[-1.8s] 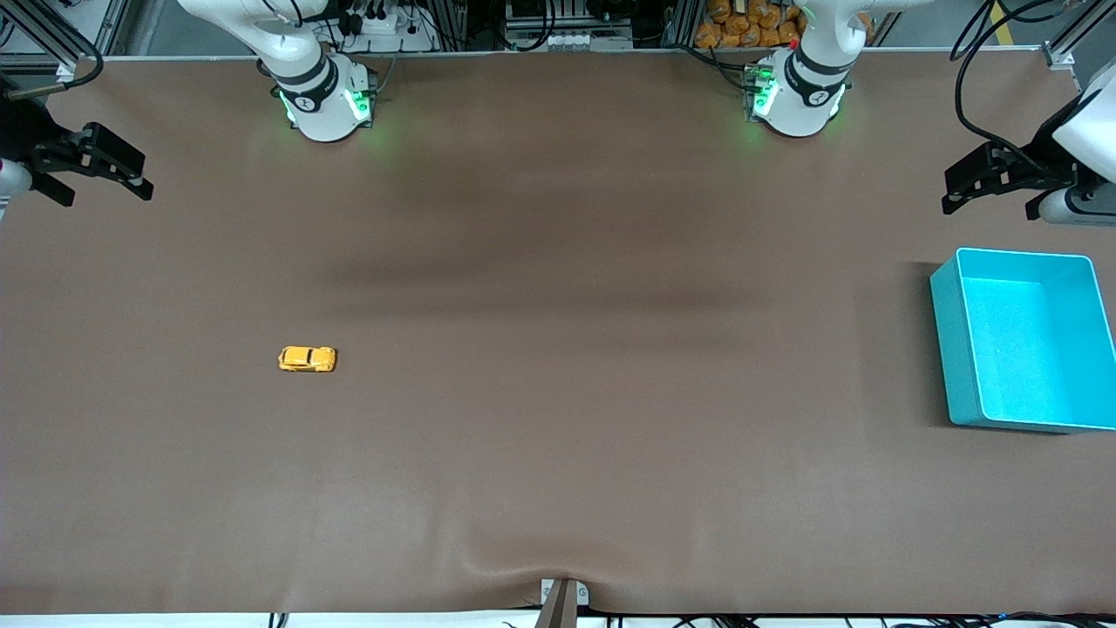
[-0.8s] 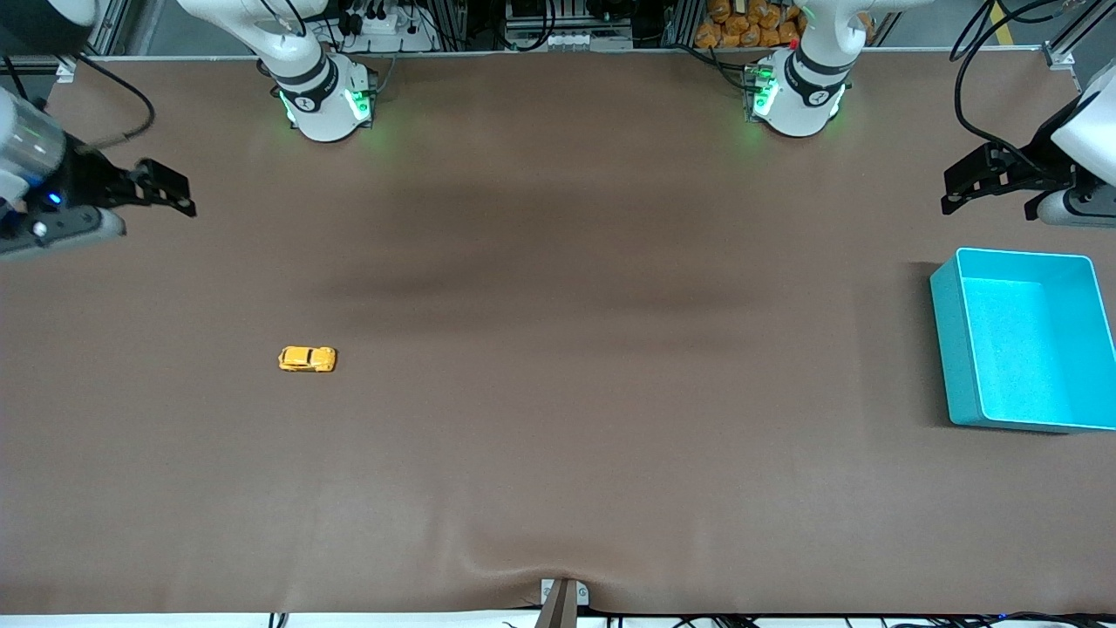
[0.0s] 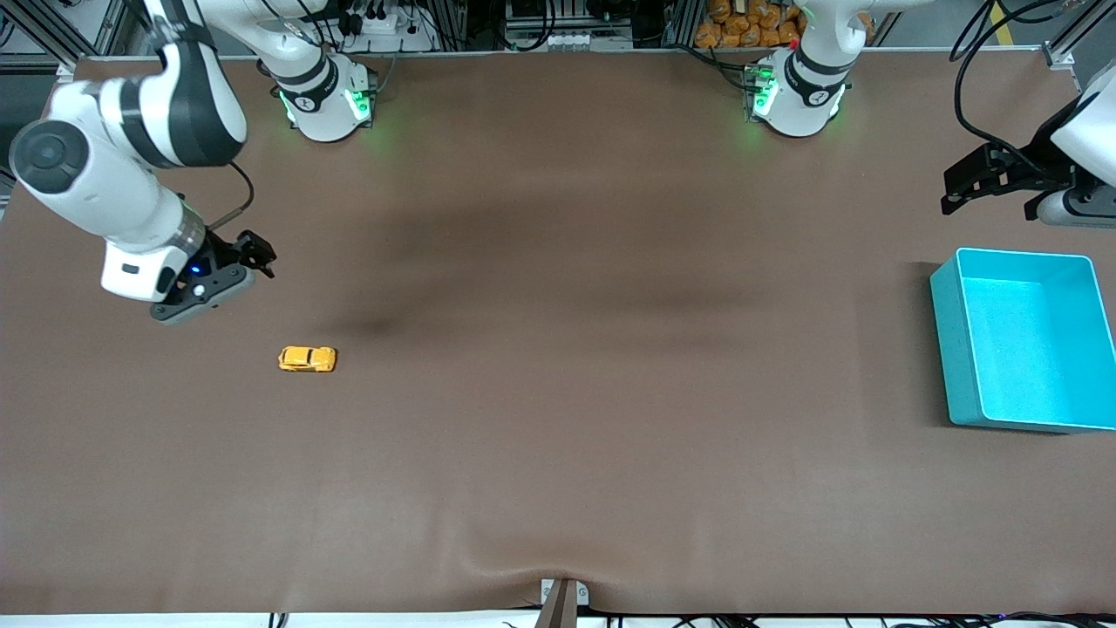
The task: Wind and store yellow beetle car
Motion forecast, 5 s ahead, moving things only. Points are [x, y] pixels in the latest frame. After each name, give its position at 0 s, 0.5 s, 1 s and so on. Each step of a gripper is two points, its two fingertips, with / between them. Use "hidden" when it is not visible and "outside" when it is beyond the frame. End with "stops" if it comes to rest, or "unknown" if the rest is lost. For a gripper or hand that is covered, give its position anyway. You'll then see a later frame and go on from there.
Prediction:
robot's right gripper: [216, 301]/[268, 274] [220, 323]/[264, 289] [239, 333]/[277, 294] [260, 341]/[290, 299] [278, 344]/[299, 300] [288, 361]/[300, 317] [284, 374]/[293, 336] [292, 375]/[299, 340] [300, 371]/[304, 350] [299, 371]/[303, 350] [277, 371]/[282, 350]

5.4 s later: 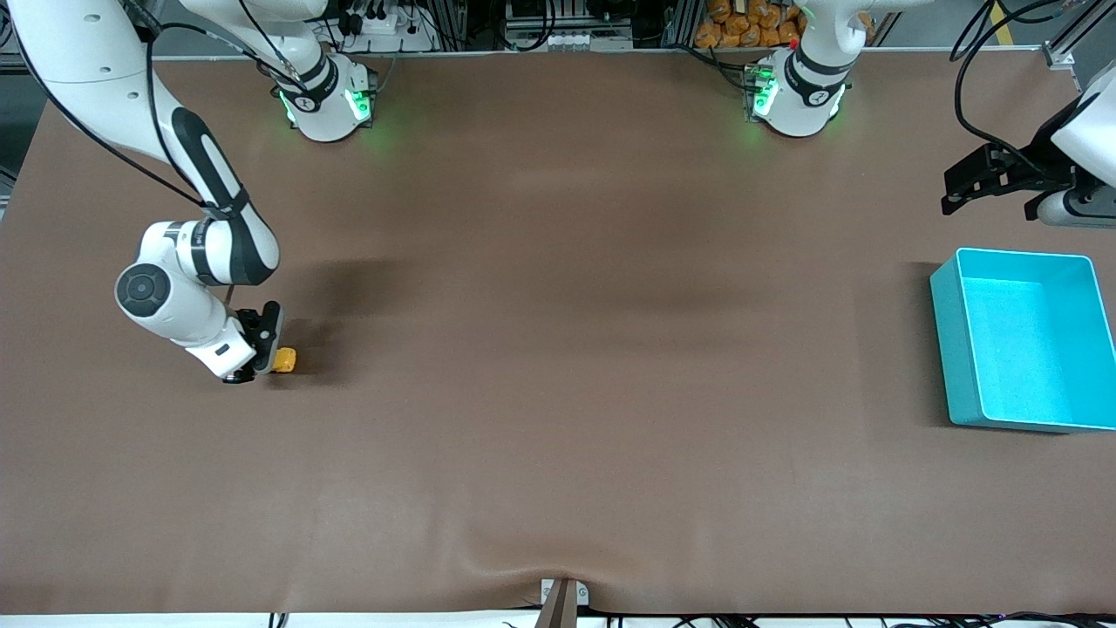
yellow beetle toy car: [269, 359] [242, 358] [232, 356] [220, 355] [294, 357] [481, 363] [667, 368] [824, 367] [907, 361] stops
robot's right gripper: [259, 370]/[263, 349] [232, 368]/[237, 347] [221, 366]/[226, 345] [209, 364]/[215, 344] [194, 367]/[204, 338] [164, 379]/[182, 333] [167, 392]/[185, 340] [109, 390]/[143, 334] [51, 377]/[111, 326] [51, 340]/[118, 304] [14, 300]/[94, 292]

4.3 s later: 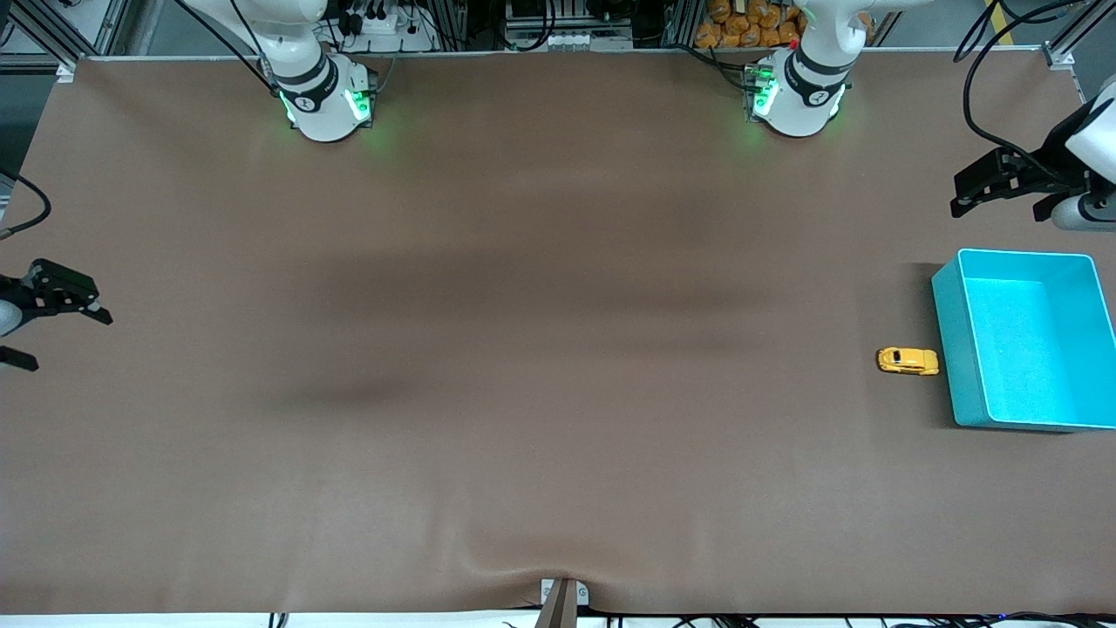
robot's left gripper: [957, 210]/[1033, 214] [953, 211]/[1029, 215] [979, 289]/[1044, 274] [911, 409]/[946, 370] [854, 431]/[886, 390] [851, 437]/[882, 395] [850, 440]/[878, 396] [848, 442]/[876, 397] [874, 457]/[884, 405] [883, 458]/[891, 405] [881, 442]/[881, 389]
robot's right gripper: [40, 362]/[108, 319] [37, 312]/[113, 297] outside/[79, 274] outside/[69, 273] outside/[51, 276] outside/[73, 264] [14, 259]/[93, 257] [18, 255]/[97, 254] [16, 254]/[95, 254] [14, 254]/[93, 253] [6, 253]/[86, 252]

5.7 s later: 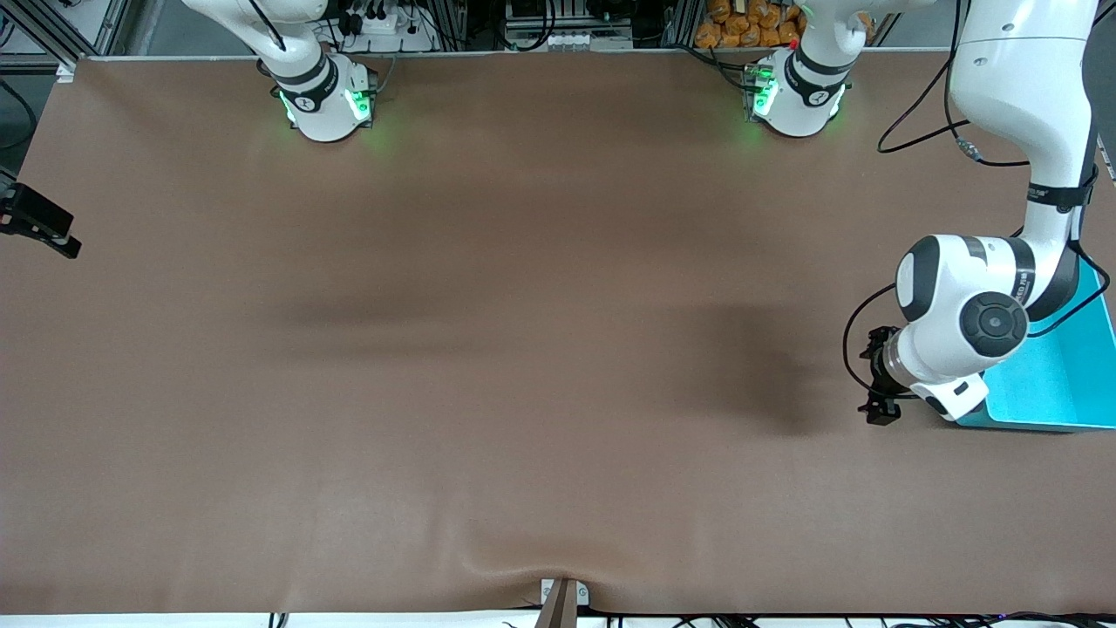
yellow beetle toy car: hidden hidden [907, 361] [904, 361] [901, 361] [898, 361] [910, 362] [953, 359] [996, 354] [1011, 349] [1027, 344]
robot's left gripper: [864, 408]/[865, 358] [919, 392]/[914, 344] [930, 376]/[926, 331] [917, 371]/[918, 328] [906, 363]/[909, 340] [902, 374]/[904, 353] [897, 376]/[902, 355] [958, 372]/[968, 352] [1008, 363]/[1022, 345] [1027, 355]/[1046, 341] [1034, 353]/[1057, 345]
robot's right gripper: outside/[74, 252] outside/[72, 252] [12, 252]/[87, 251] [14, 257]/[88, 257] [13, 257]/[87, 257] [11, 258]/[85, 257] [3, 257]/[78, 257] [11, 256]/[85, 256] [19, 261]/[91, 261] stops

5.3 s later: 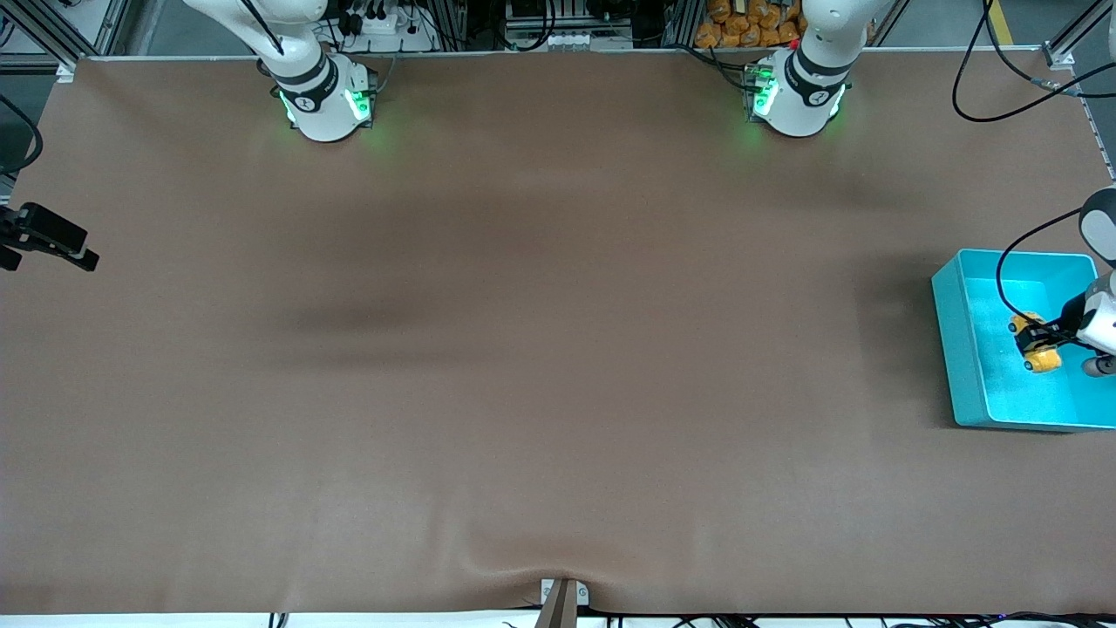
yellow beetle toy car: [1036, 342] [1023, 340] [1011, 340] stops
robot's left gripper: [1023, 351]/[1048, 347] [1011, 345]/[1035, 345] [1002, 341]/[1027, 342] [1020, 353]/[1074, 357] [1015, 345]/[1074, 349] [958, 318]/[1023, 318] [889, 254]/[957, 255] [897, 221]/[970, 222] [899, 211]/[975, 214] [912, 202]/[991, 212] [902, 198]/[980, 210]

